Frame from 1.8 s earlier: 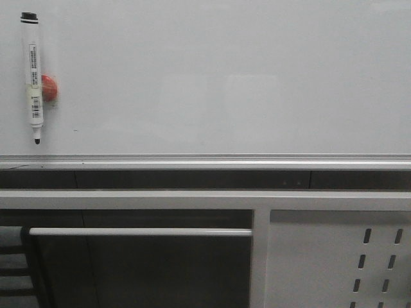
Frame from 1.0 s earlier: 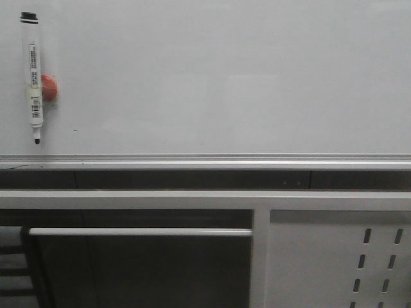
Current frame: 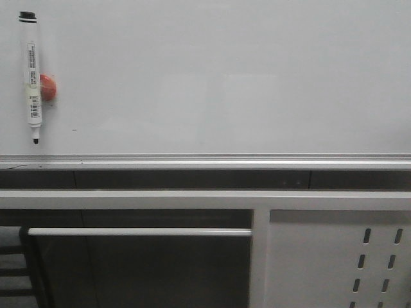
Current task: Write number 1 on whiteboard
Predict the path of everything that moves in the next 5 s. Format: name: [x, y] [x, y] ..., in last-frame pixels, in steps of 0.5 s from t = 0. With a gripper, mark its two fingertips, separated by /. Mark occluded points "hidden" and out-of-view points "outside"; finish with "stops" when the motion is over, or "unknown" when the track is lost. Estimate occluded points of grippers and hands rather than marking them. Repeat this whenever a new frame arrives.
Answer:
left gripper: outside outside outside outside outside outside [7, 122]/[5, 121] [29, 135]/[26, 132] [32, 109]/[30, 109] [40, 100]/[38, 99] [55, 108]/[51, 106]

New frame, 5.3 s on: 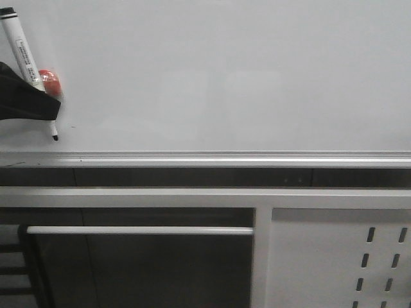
white marker with red magnet: [33, 74] [35, 31] [26, 9] [23, 30] [20, 51] [70, 104] [104, 71] [121, 73] [139, 105] [140, 142] [129, 162]
left gripper: [58, 111]/[55, 109] [64, 69]/[61, 69] [53, 45]/[51, 45] [53, 73]/[51, 73] [53, 102]/[51, 100] [102, 162]/[100, 157] [134, 130]/[131, 127] [147, 140]/[147, 135] [149, 184]/[158, 172] [130, 225]/[145, 205] [113, 242]/[129, 219]

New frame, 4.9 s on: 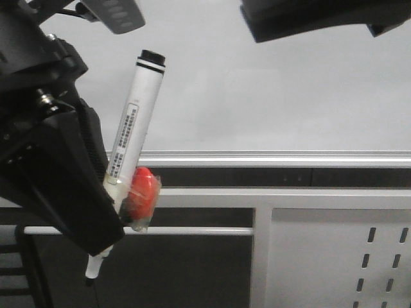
white marker with red magnet: [125, 166] [146, 148] [163, 165] [174, 147] [178, 147] [188, 155] [217, 161] [261, 127] [280, 113] [287, 117] [290, 108]
left gripper: [109, 245]/[125, 221] [130, 232]/[147, 210] [144, 252]/[159, 229] [155, 228]/[169, 212] [156, 225]/[171, 199] [155, 228]/[174, 191] [116, 243]/[137, 202] [81, 239]/[91, 213] outside outside outside
right gripper: [245, 6]/[249, 26] [197, 10]/[213, 45] [167, 43]/[197, 73] [169, 62]/[198, 75] [172, 71]/[200, 80] [182, 86]/[207, 91] [207, 104]/[228, 103] [249, 74]/[270, 70] [268, 61]/[289, 57] [274, 65]/[295, 61] [278, 60]/[298, 56]

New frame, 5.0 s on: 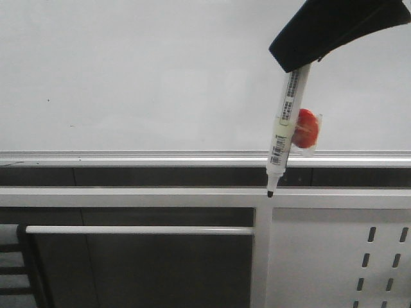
white marker with red magnet: [290, 108] [295, 48] [296, 45] [299, 33] [272, 29] [249, 32] [243, 9] [248, 0] [252, 1] [249, 4] [244, 22]
right gripper: [278, 60]/[298, 56] [285, 11]/[304, 6] [287, 9]/[306, 4] [291, 1]/[309, 0] [263, 0]/[283, 0] [237, 6]/[254, 1] outside outside outside [236, 0]/[254, 0] [231, 0]/[249, 0]

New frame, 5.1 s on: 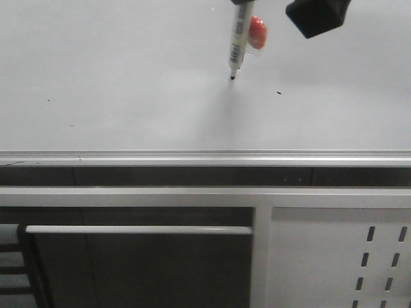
white marker with red magnet: [243, 26] [238, 56] [244, 56] [256, 28] [253, 15] [241, 11] [219, 22] [213, 26] [194, 25] [151, 25] [124, 12]
right gripper: [230, 0]/[248, 0] [221, 35]/[240, 31] [227, 35]/[247, 32] outside outside outside outside outside outside outside outside

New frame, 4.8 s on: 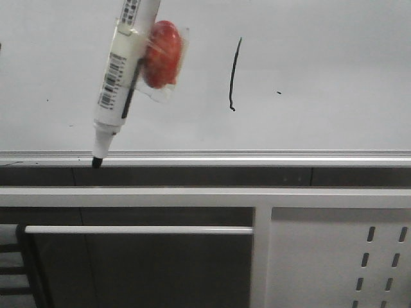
white marker with red magnet: [137, 13] [104, 11] [90, 0] [64, 0] [37, 0] [29, 0] [20, 0] [20, 0] [13, 0] hidden hidden
left gripper: [0, 74]/[0, 61] [16, 90]/[27, 72] [12, 73]/[31, 62] [14, 73]/[29, 60] [15, 72]/[27, 59] [15, 72]/[25, 60] [13, 68]/[24, 57] [17, 66]/[26, 55] [13, 57]/[18, 51] outside outside

